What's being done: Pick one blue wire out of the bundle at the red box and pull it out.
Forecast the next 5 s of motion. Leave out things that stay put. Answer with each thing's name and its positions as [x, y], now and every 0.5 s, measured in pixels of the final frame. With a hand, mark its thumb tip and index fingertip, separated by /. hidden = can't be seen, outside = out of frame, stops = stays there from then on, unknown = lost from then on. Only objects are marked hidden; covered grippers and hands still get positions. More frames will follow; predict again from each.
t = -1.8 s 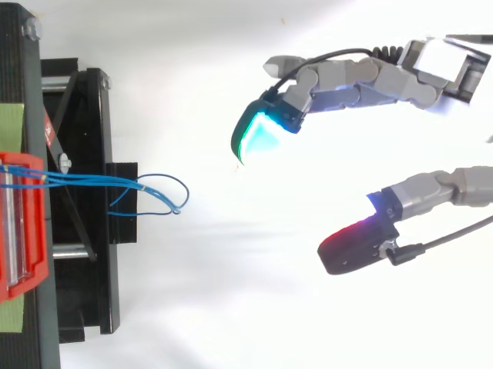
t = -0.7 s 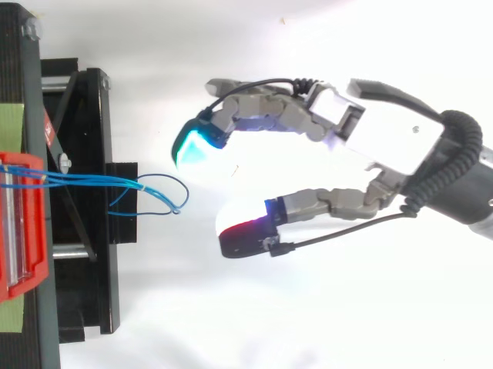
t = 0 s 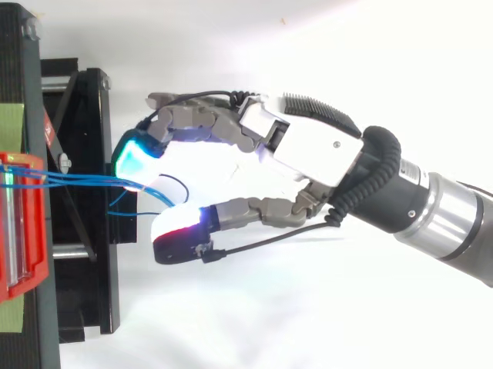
five-fingered robot hand: [153, 231]/[127, 185] [142, 225]/[122, 190] [131, 219]/[116, 196] [134, 202]/[124, 193] [140, 190]/[133, 188] [141, 192]/[133, 186] [139, 196]/[130, 188] [137, 201]/[125, 191] [134, 206]/[120, 195] [134, 205]/[118, 196] [141, 209]/[127, 204]

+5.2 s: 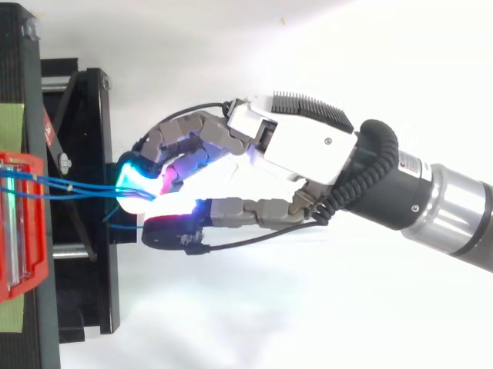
blue wire bundle: [109, 191] [118, 192] [128, 190] [132, 190] [137, 189] [140, 186] [141, 184] [139, 186] stops
five-fingered robot hand: [146, 213]/[132, 210] [159, 214]/[146, 213] [174, 212]/[159, 210] [182, 212]/[168, 213] [186, 213]/[180, 212] [187, 211]/[190, 209] [186, 206]/[189, 204] [183, 193]/[180, 197] [184, 206]/[187, 205] [184, 202]/[185, 205] [186, 202]/[186, 206]

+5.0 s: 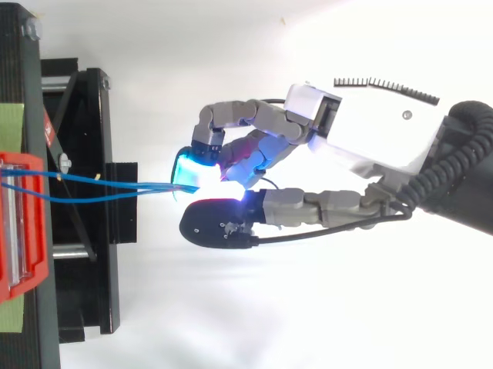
blue wire bundle: [142, 188] [144, 199] [143, 198] [143, 196] [143, 193] [144, 185] [146, 190] [146, 185] stops
five-fingered robot hand: [186, 202]/[186, 206] [192, 212]/[180, 212] [193, 215]/[183, 211] [193, 214]/[184, 208] [194, 214]/[184, 206] [189, 204]/[187, 198] [192, 222]/[183, 201] [187, 205]/[187, 200] [188, 204]/[186, 199] [186, 200]/[187, 199] [184, 193]/[189, 199]

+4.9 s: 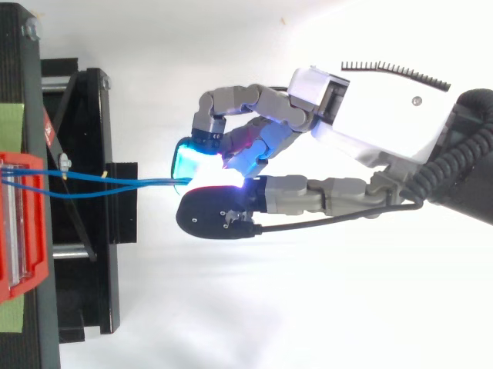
blue wire bundle: [146, 184] [148, 183] [149, 183] [146, 184] [147, 191] [149, 197] [149, 192] [150, 196] [153, 207] [154, 205] [155, 200]
five-fingered robot hand: [183, 191]/[189, 198] [186, 198]/[188, 200] [183, 201]/[184, 201] [173, 197]/[177, 201] [174, 203]/[170, 205] [178, 213]/[168, 209] [178, 215]/[174, 210] [171, 207]/[164, 206] [179, 232]/[175, 225] [188, 233]/[188, 225] [196, 226]/[198, 220]

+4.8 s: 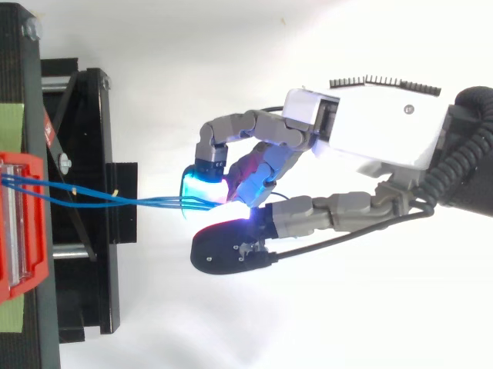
blue wire bundle: [155, 202] [155, 197] [155, 195] [156, 200] [156, 194] [157, 193] [157, 190] [156, 188] [156, 202] [156, 202] [156, 207]
five-fingered robot hand: [194, 230]/[196, 221] [199, 220]/[201, 218] [205, 217]/[203, 217] [209, 230]/[201, 219] [204, 216]/[204, 218] [204, 218]/[204, 218] [206, 215]/[201, 215] [200, 196]/[190, 209] [202, 187]/[189, 212] [203, 227]/[199, 220] [204, 235]/[199, 226]

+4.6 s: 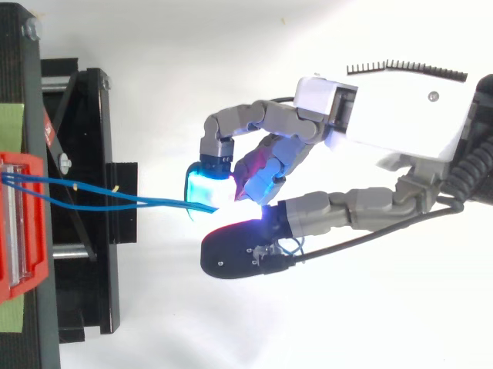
blue wire bundle: [156, 203] [156, 208] [155, 214] [155, 219] [152, 221] [149, 225] [147, 227] [146, 227] [146, 228] [145, 223] [146, 220]
five-fingered robot hand: [204, 233]/[202, 222] [204, 235]/[198, 227] [205, 238]/[194, 231] [205, 241]/[190, 236] [204, 256]/[188, 244] [202, 253]/[183, 251] [199, 245]/[179, 255] [197, 244]/[178, 254] [198, 245]/[177, 255] [197, 242]/[178, 251] [194, 244]/[182, 249]

